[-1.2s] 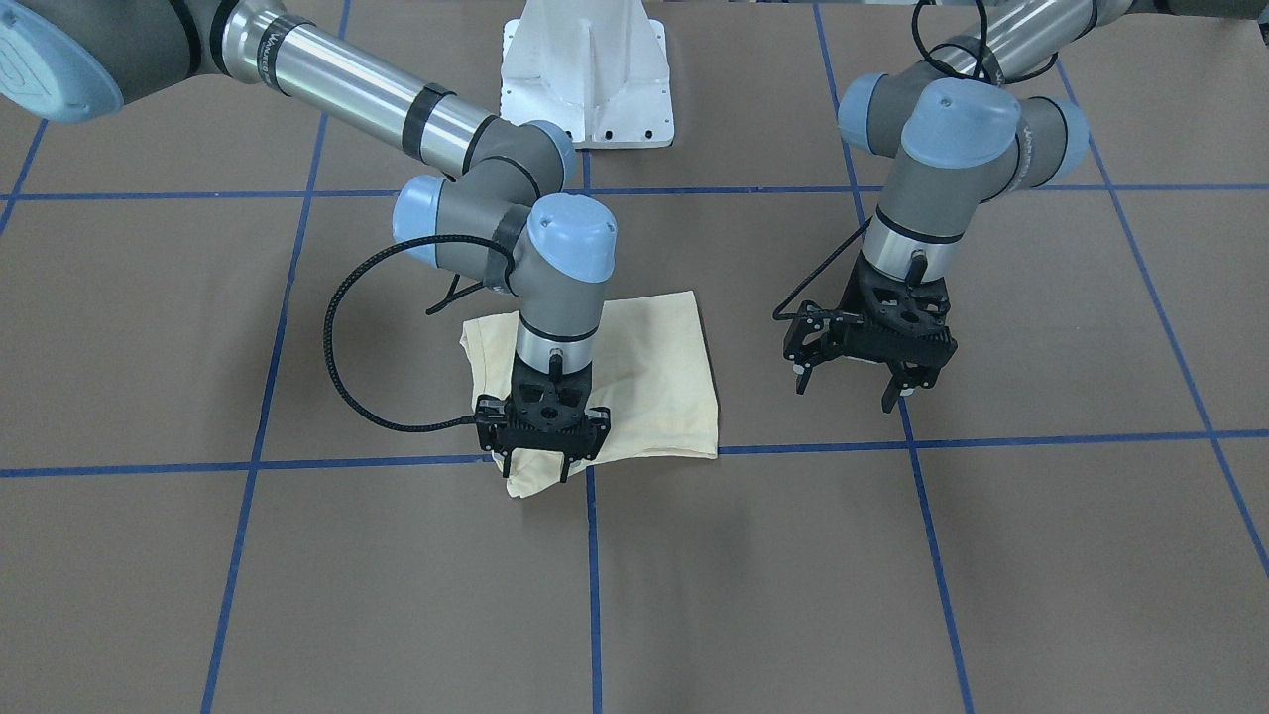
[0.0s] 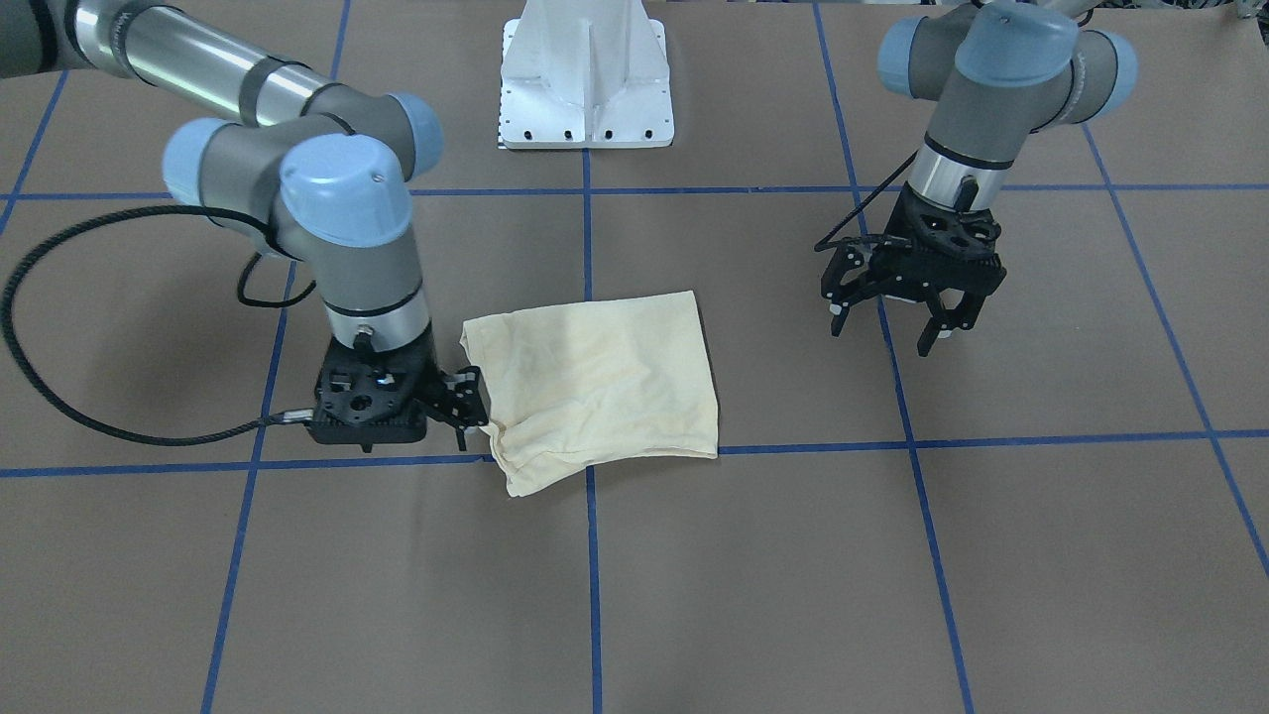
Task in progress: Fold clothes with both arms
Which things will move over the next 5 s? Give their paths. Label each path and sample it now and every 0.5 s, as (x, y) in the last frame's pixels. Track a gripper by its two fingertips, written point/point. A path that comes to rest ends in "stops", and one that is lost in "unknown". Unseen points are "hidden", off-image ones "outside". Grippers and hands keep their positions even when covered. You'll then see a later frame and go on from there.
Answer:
robot's left gripper: (916, 354)/(836, 335) (1060, 289)/(972, 271) outside/(1232, 227) outside outside outside outside outside/(1261, 193) outside/(1264, 202) outside outside
robot's right gripper: (465, 446)/(379, 447) (216, 364)/(118, 377) outside outside outside outside stops

